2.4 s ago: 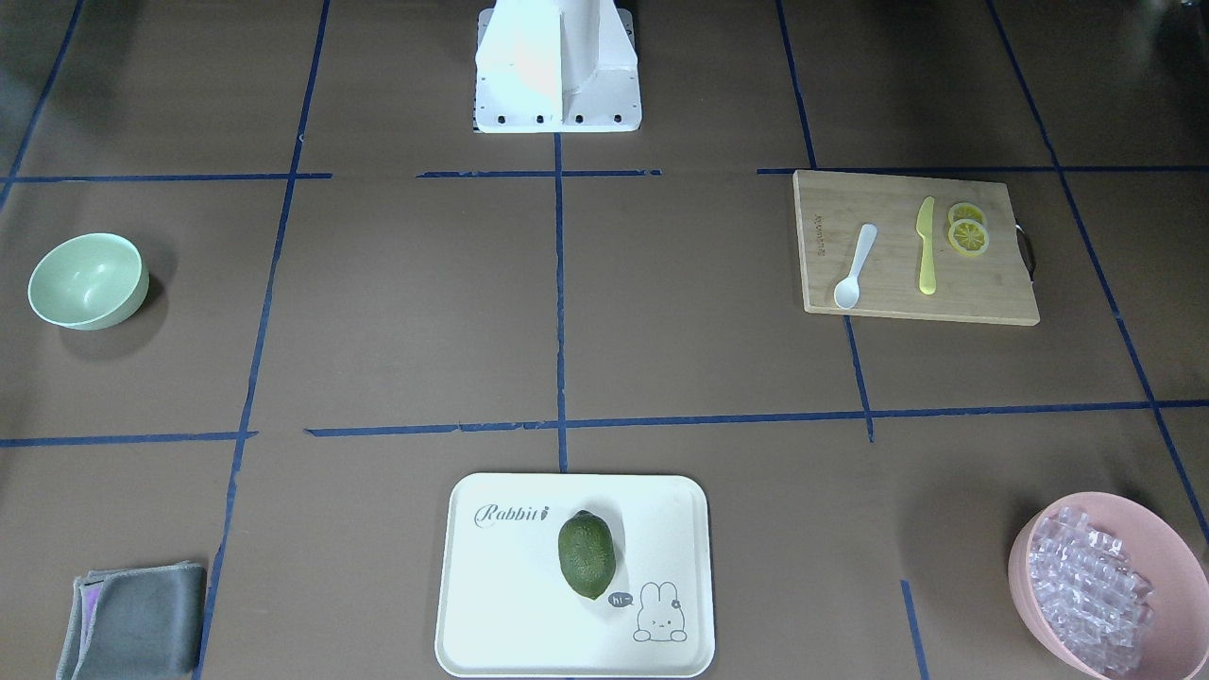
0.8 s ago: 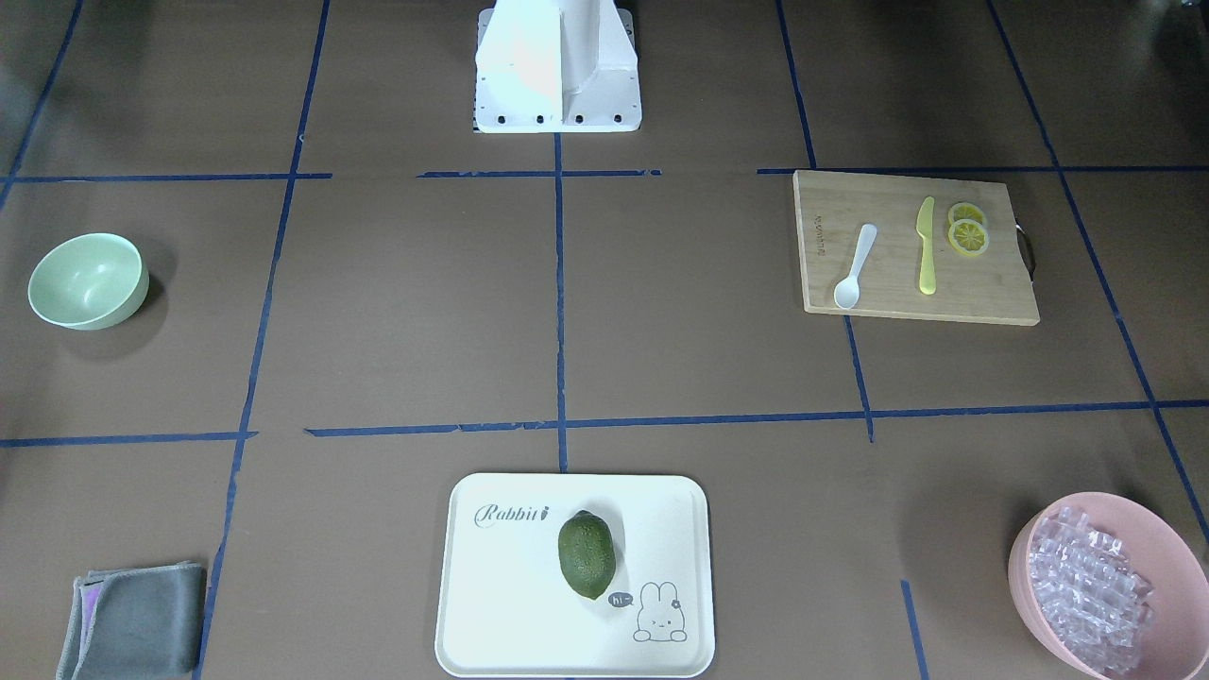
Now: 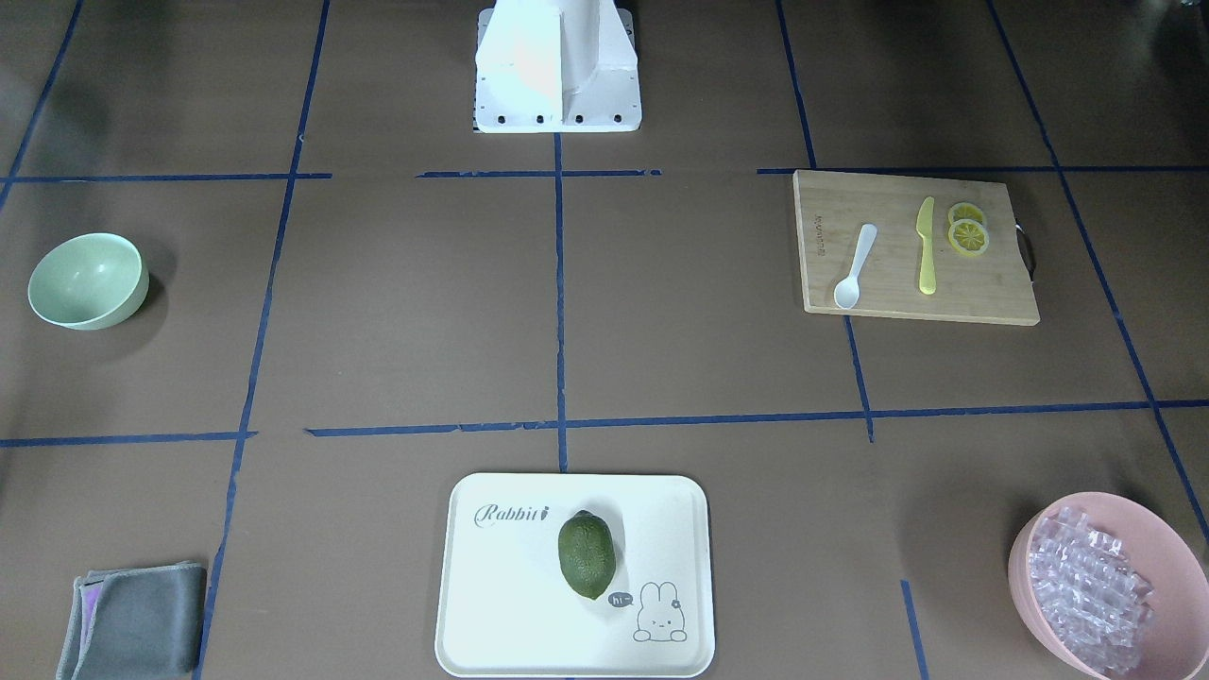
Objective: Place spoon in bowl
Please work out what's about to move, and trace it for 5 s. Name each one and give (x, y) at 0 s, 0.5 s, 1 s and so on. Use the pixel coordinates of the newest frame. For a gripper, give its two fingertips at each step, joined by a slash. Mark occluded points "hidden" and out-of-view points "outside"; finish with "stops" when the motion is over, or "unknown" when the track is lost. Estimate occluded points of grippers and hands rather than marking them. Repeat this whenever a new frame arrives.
mint green bowl: (89, 281) (89, 281) (89, 281) (90, 281) (93, 281) (96, 281) (181, 283) (298, 284) (412, 283) (516, 274) (564, 274)
robot's right gripper: outside outside (71, 287)/(4, 289) (68, 280)/(2, 280) (76, 286)/(17, 287) (70, 285)/(61, 285) (89, 273)/(86, 274) (211, 291)/(208, 291) (426, 272)/(423, 272) (514, 263)/(511, 263) (529, 269)/(524, 268)

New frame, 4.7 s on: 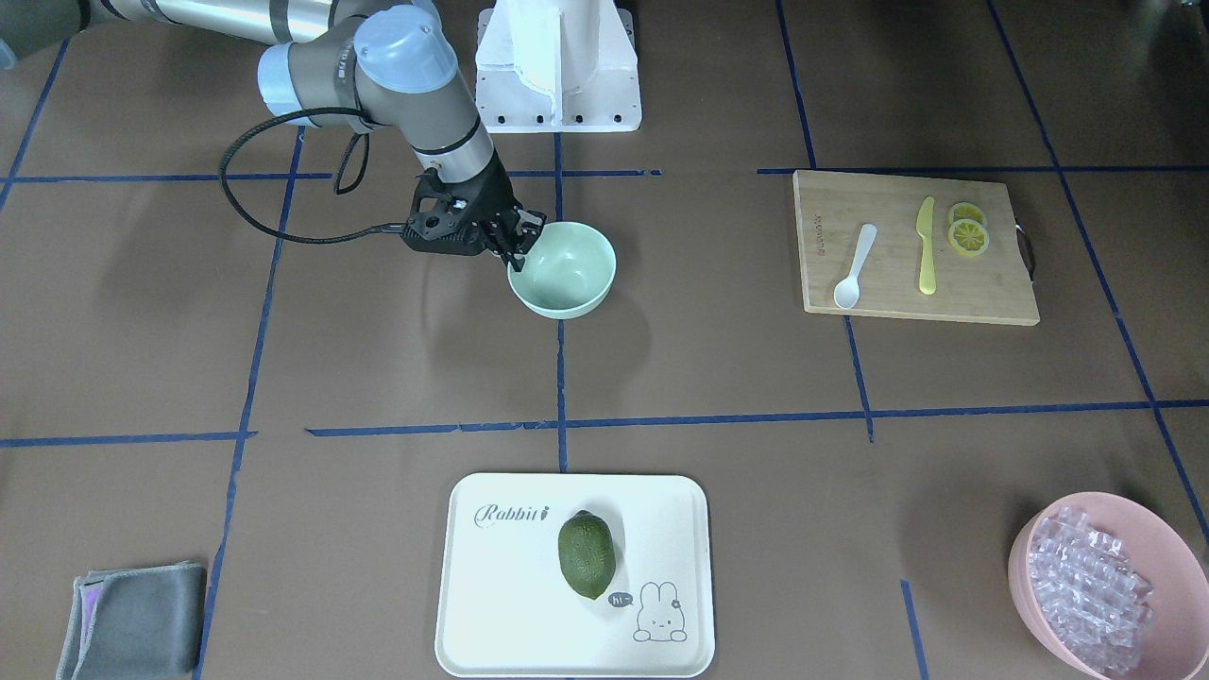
robot's left gripper: outside outside outside (1191, 266)/(1121, 258) (1044, 238)/(978, 234) (935, 243)/(872, 244) (907, 259)/(846, 258) (887, 258)/(828, 256) (877, 264)/(820, 262) (875, 265)/(820, 263) (866, 265)/(828, 264)
robot's right gripper: (524, 268)/(521, 268) (530, 270)/(514, 268) (518, 262)/(462, 254) (443, 288)/(373, 279) (340, 309)/(265, 307) (238, 321)/(158, 325) (217, 323)/(135, 327) (208, 325)/(127, 329) stops

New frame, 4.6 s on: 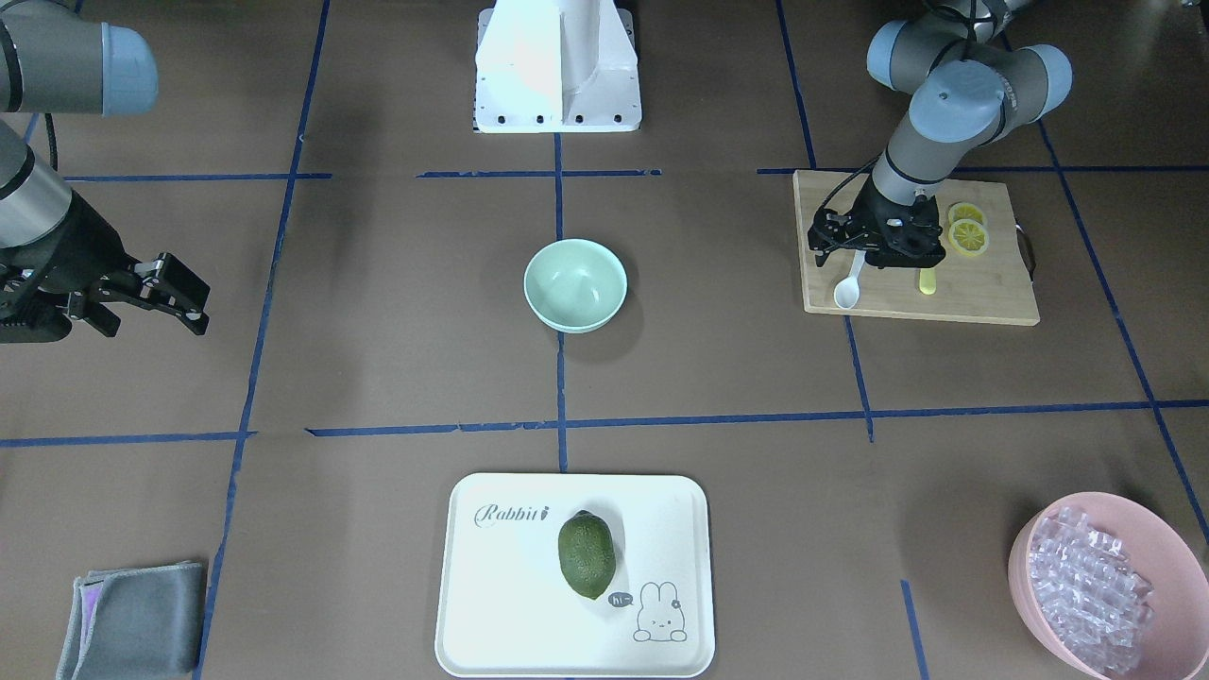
white plastic spoon: (854, 270) (854, 269) (854, 269) (840, 263) (779, 241) (708, 230) (615, 247) (579, 257) (577, 264) (575, 271) (574, 274)
robot's left gripper: (874, 265)/(820, 263) (865, 265)/(831, 264) (853, 264)/(843, 263) (858, 252)/(847, 251) (846, 213)/(834, 212) (680, 211)/(668, 212) (581, 230)/(569, 232) (575, 238)/(564, 240) (580, 243)/(567, 245) (612, 240)/(550, 253) (746, 245)/(679, 250)
robot's right gripper: (202, 328)/(119, 331) (203, 328)/(121, 331) (203, 331)/(121, 333) (203, 330)/(121, 333) (200, 327)/(118, 330) (129, 330)/(42, 338) (86, 329)/outside (81, 330)/outside (80, 330)/outside (78, 329)/outside (4, 312)/outside

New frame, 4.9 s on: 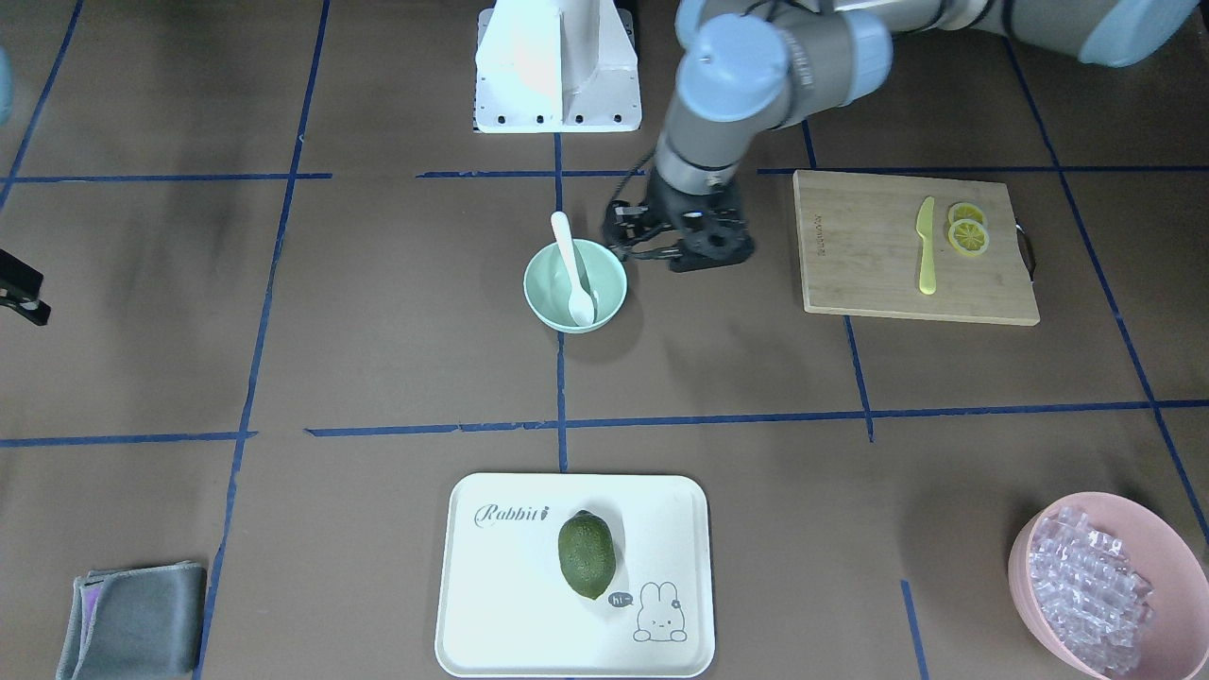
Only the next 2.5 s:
robot's left gripper: (689, 246)/(623, 256) (904, 244)/(831, 240) (1156, 256)/(1082, 247) outside outside outside
robot's right gripper: (46, 320)/outside outside outside stops

